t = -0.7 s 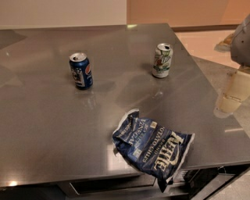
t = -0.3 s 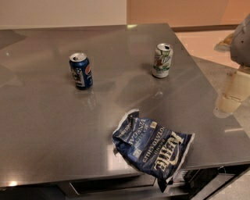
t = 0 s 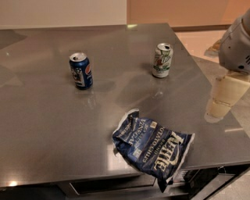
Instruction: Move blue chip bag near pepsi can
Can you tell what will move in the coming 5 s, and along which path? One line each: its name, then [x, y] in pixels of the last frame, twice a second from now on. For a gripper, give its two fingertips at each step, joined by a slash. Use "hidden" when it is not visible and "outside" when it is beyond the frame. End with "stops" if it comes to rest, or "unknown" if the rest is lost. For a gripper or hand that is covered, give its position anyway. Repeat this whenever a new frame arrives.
blue chip bag: [152, 146] [152, 146] [152, 146] [152, 146] [151, 144] [149, 141] [147, 139] [139, 123] [130, 108] [122, 95] [115, 89]
robot gripper: [212, 120]/[206, 54] [194, 136]/[187, 71] [183, 148]/[175, 83] [174, 157]/[166, 93] [168, 154]/[162, 104] [165, 145]/[161, 116] [161, 137]/[160, 129] [152, 122]/[152, 114] [143, 107]/[143, 100] [134, 93]/[134, 87] [127, 87]/[127, 81]

